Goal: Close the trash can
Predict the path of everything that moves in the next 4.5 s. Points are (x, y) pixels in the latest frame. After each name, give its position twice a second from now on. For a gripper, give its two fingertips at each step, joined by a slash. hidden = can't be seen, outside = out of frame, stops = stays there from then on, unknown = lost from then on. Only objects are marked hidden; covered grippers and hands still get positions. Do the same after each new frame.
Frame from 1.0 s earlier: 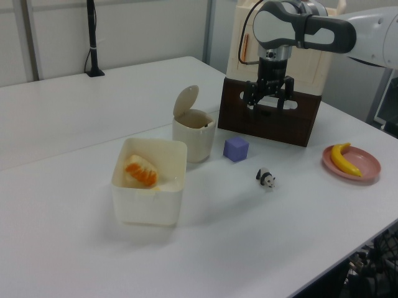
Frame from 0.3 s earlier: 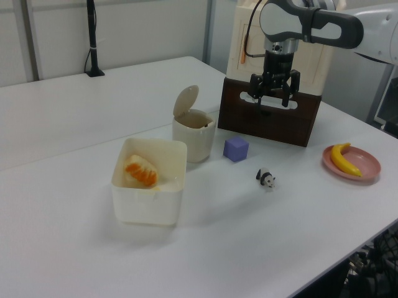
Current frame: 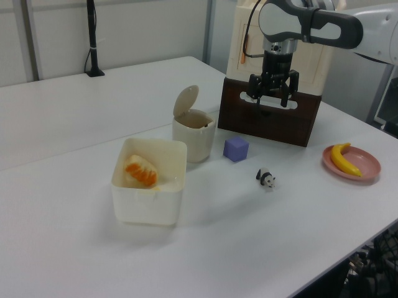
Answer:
beige trash can lid: (186, 101) (186, 101) (186, 101) (186, 101) (186, 101) (187, 102) (190, 105) (194, 119) stops
gripper: (283, 106)/(257, 110) (276, 109)/(251, 113) (260, 99)/(236, 101) (227, 102)/(224, 102) (195, 87)/(195, 87) (183, 84)/(183, 84) (190, 96)/(190, 96) (197, 119)/(197, 119) (197, 112)/(196, 112) (240, 99)/(222, 101)

